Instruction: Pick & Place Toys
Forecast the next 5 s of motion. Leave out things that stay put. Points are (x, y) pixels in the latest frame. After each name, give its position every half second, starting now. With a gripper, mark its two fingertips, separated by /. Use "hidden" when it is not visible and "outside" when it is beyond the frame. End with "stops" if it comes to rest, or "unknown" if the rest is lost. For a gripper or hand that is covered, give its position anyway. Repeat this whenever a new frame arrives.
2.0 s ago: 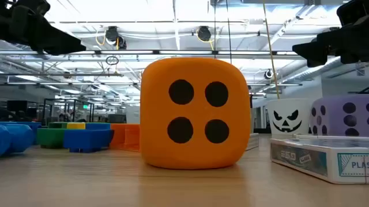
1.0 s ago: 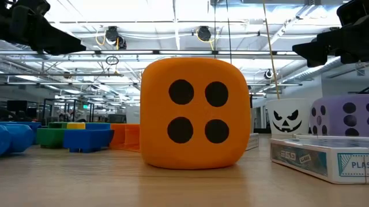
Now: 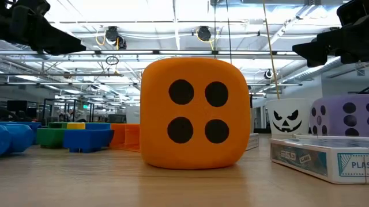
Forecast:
purple foam die: (344, 121) (344, 121) (344, 121) (344, 121) (344, 121) (344, 121) (344, 121) (344, 121) (329, 122) (310, 122) (309, 122)
robot's right gripper: (313, 45)/(291, 55) (313, 45)/(291, 55) (313, 51)/(292, 49) (356, 26)/(314, 33) outside outside outside/(274, 3) (360, 88)/(319, 85) (340, 118)/(306, 103) (321, 130)/(299, 112) (316, 126)/(304, 115)

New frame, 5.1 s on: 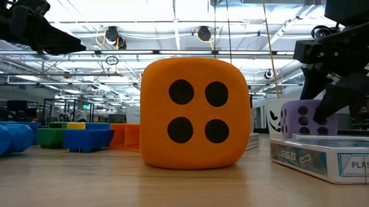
purple foam die: (309, 122) (287, 93) (242, 64) hidden hidden hidden hidden hidden hidden hidden hidden
robot's left gripper: (87, 48)/(82, 42) (87, 48)/(82, 42) (87, 48)/(82, 42) (87, 48)/(82, 42) (87, 48)/(82, 42) (87, 48)/(82, 42) (87, 48)/(82, 42) (87, 48)/(82, 42) (87, 48)/(82, 42) (89, 27)/(85, 17) (88, 15)/outside
robot's right gripper: (314, 124)/(304, 113) (288, 81)/(283, 79) (233, 41)/(234, 42) (213, 75)/(216, 72) (208, 105)/(211, 101) (205, 105)/(210, 100) (199, 70)/(206, 66) (266, 9)/(247, 33) outside/(279, 22) outside outside

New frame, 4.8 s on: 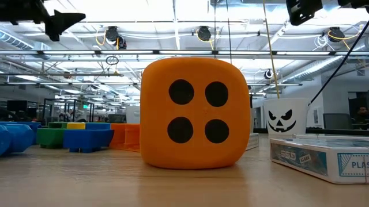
orange foam die: (195, 113) (195, 113) (195, 113) (198, 113) (212, 113) (222, 102) (217, 46) (212, 0) hidden hidden hidden
robot's left gripper: (88, 15)/outside (117, 5)/outside (199, 6)/outside (182, 28)/(143, 40) (202, 77)/(162, 115) (196, 91)/(180, 105) (192, 35)/(184, 44) outside outside outside outside
robot's right gripper: outside outside outside outside outside outside outside (267, 14)/(254, 19) outside outside outside

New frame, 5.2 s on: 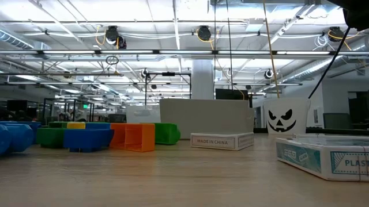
orange foam die: hidden hidden (210, 0) (222, 0) (224, 0) (223, 0) (214, 3) (147, 67) (74, 77) (0, 86) (0, 86)
dark green toy block: (54, 138) (54, 138) (54, 138) (54, 138) (54, 138) (54, 138) (54, 138) (54, 138) (52, 135) (49, 132) (49, 132)
robot's left gripper: outside outside outside (232, 9)/(234, 6) outside outside outside outside outside (32, 5)/outside outside
robot's right gripper: outside outside outside outside outside outside (234, 29)/(234, 20) (232, 27)/(232, 23) (232, 32)/(232, 29) stops

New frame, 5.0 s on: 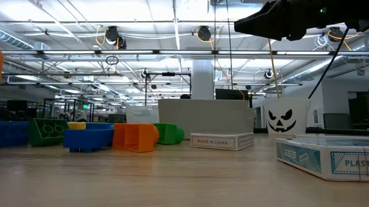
orange foam die: (0, 86) (0, 82) (4, 96) (7, 107) (7, 107) (13, 107) (35, 108) (54, 111) (78, 92) (122, 45) (158, 14)
light blue toy block: hidden (0, 141) (5, 147) (9, 151) (9, 151) (14, 153) (20, 156) stops
dark blue toy block: (88, 140) (88, 140) (93, 140) (97, 140) (97, 140) (97, 140) (101, 140) (112, 139) (119, 139) (123, 138) (126, 138)
orange toy block: (135, 137) (135, 137) (135, 137) (135, 137) (135, 137) (135, 137) (139, 137) (147, 137) (150, 137) (153, 136) (155, 136)
dark green toy block: (49, 132) (54, 133) (78, 133) (97, 133) (97, 133) (97, 133) (97, 133) hidden hidden hidden (95, 133)
robot's left gripper: outside outside (53, 71)/(48, 54) outside outside outside (5, 105)/(20, 72) (37, 116)/(47, 101) (75, 83)/(80, 71) (131, 5)/outside (147, 1)/outside
robot's right gripper: (232, 31)/(232, 29) (233, 27)/(231, 24) (233, 28)/(231, 25) (233, 28)/(231, 25) (233, 27)/(231, 25) (233, 27)/(231, 25) (233, 27)/(231, 25) (233, 26)/(231, 26) (233, 25)/(231, 25) (238, 4)/(230, 13) (241, 7)/(225, 10)

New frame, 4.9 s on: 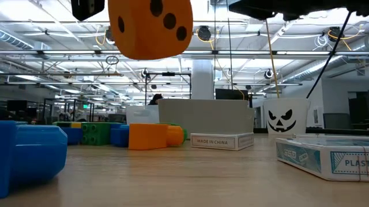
orange foam die: (150, 18) (180, 4) (174, 10) (166, 0) (173, 0) (192, 13) (215, 66) (227, 90) (231, 94) (235, 96) (238, 97)
robot's left gripper: (142, 2)/outside outside outside outside outside outside outside outside outside stops
robot's right gripper: (241, 5)/(227, 12) (219, 7)/(210, 9) (182, 12)/(183, 14) (180, 2)/(181, 4) (183, 6)/(186, 6) (205, 15)/(207, 13) (222, 70)/(225, 68) (239, 98)/(240, 94) (246, 104)/(246, 100) (247, 103)/(247, 99) (246, 87)/(248, 83)

